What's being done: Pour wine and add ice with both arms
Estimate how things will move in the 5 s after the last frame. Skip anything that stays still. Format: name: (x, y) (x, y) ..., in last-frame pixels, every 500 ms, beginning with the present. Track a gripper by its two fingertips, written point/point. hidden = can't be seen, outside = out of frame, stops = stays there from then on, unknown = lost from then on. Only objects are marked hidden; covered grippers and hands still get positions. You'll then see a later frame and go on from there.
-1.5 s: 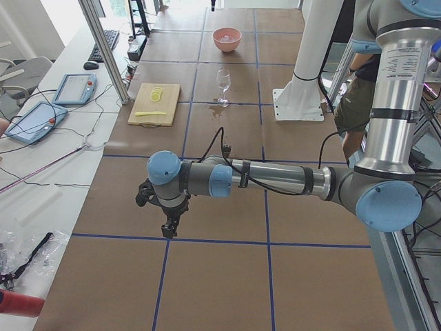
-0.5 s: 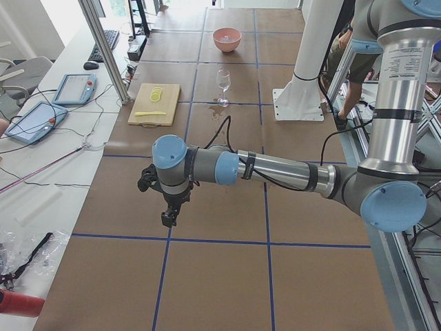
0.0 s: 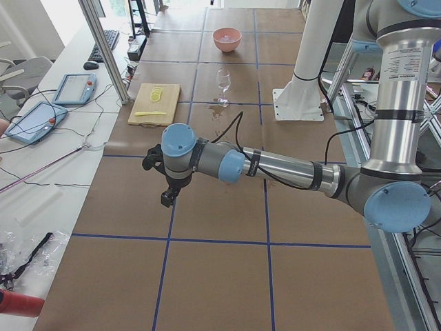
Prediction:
robot's left gripper: (172, 203)/(187, 184) (169, 177)/(184, 161) (192, 164)/(204, 148) (215, 157)/(223, 140) (229, 158)/(234, 140) (236, 160)/(240, 144) (234, 162)/(237, 146) (226, 163)/(229, 149) (225, 164)/(227, 152) (224, 160)/(225, 155) (224, 161)/(225, 155)
robot's right gripper: (213, 8)/(214, 4) (212, 9)/(213, 6) (214, 14)/(214, 10) (215, 18)/(215, 14) stops

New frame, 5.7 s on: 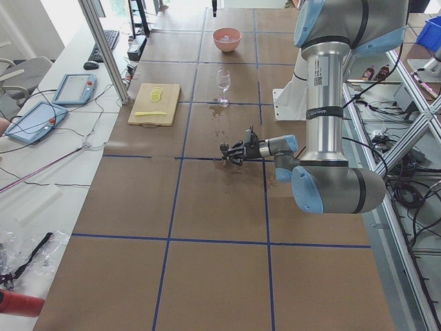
metal jigger: (225, 154) (223, 126) (222, 103) (222, 83) (219, 81) (218, 80) (217, 79) (216, 78) stops
robot's left gripper: (222, 157)/(223, 154) (219, 127)/(220, 124) (219, 100)/(220, 98) (218, 84)/(220, 83) (216, 83)/(218, 83) (215, 82)/(217, 83) (214, 79)/(217, 81) (213, 78)/(215, 80) (213, 79)/(215, 82) (212, 79)/(215, 82) (212, 76)/(214, 79)

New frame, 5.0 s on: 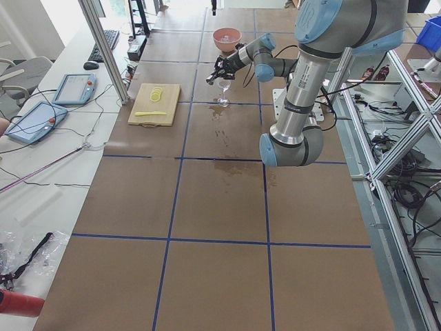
metal jigger: (215, 75) (214, 74) (213, 72) (212, 70) (212, 85) (211, 107) (209, 133) (212, 147) (215, 153) stops
robot's left gripper: (212, 75)/(214, 79) (212, 75)/(214, 79) (212, 74)/(214, 77) (209, 70)/(211, 73) (208, 85)/(211, 86) (209, 111)/(211, 110) (207, 138)/(209, 136) (208, 152)/(210, 150) (215, 157)/(216, 154) stops

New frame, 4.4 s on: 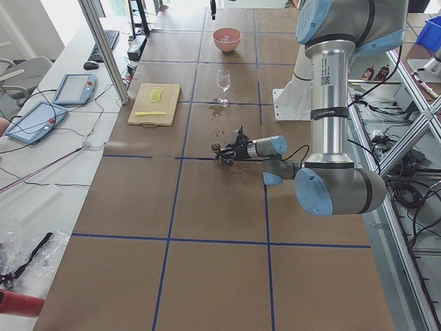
robot's left gripper: (216, 157)/(217, 154) (215, 158)/(216, 155) (216, 158)/(217, 155) (218, 158)/(219, 154) (218, 157)/(219, 154) (218, 157)/(220, 154) (218, 157)/(220, 152) (219, 159)/(222, 149) (222, 161)/(229, 148) (230, 168)/(239, 156) (221, 181)/(233, 171)

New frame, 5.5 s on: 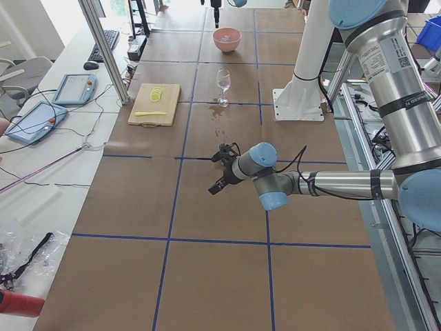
ice cube: (226, 39) (226, 39) (226, 39) (226, 39) (226, 38) (226, 38) (223, 40) (219, 43) (222, 57) (225, 63) (224, 75)
robot's left gripper: (211, 190)/(224, 178) (198, 186)/(211, 171) (197, 187)/(209, 171) (196, 186)/(209, 170) (196, 185)/(208, 169) (196, 184)/(208, 168) (198, 189)/(210, 173) (191, 196)/(202, 179) (179, 199)/(192, 182) stops
robot's right gripper: (217, 30)/(217, 25) (224, 38)/(224, 33) (227, 41)/(228, 36) (226, 42)/(228, 37) (226, 43)/(227, 39) (226, 41)/(227, 39) (219, 38)/(220, 37) (218, 45)/(219, 45) (220, 59)/(222, 59) (225, 66)/(227, 66) (222, 67)/(226, 67)

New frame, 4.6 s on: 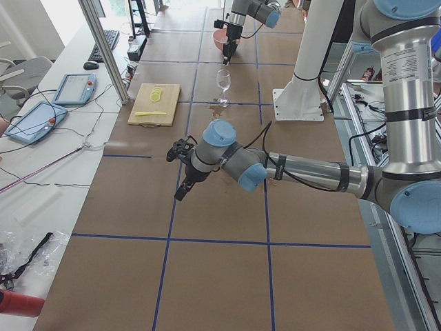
ice cube: (225, 64) (224, 79) (223, 84) stops
robot's left gripper: (178, 198)/(191, 182) (179, 198)/(192, 181) (180, 197)/(193, 180) (185, 196)/(197, 178) (182, 203)/(194, 185) (187, 213)/(197, 191) (189, 213)/(199, 191) (193, 211)/(203, 189) (195, 211)/(205, 189) stops
robot's right gripper: (225, 67)/(227, 66) (221, 67)/(226, 66) (216, 61)/(223, 59) (210, 48)/(215, 43) (202, 26)/(205, 21) (207, 17)/(208, 11) (210, 13)/(210, 8) (211, 14)/(210, 9) (211, 13)/(210, 8) stops

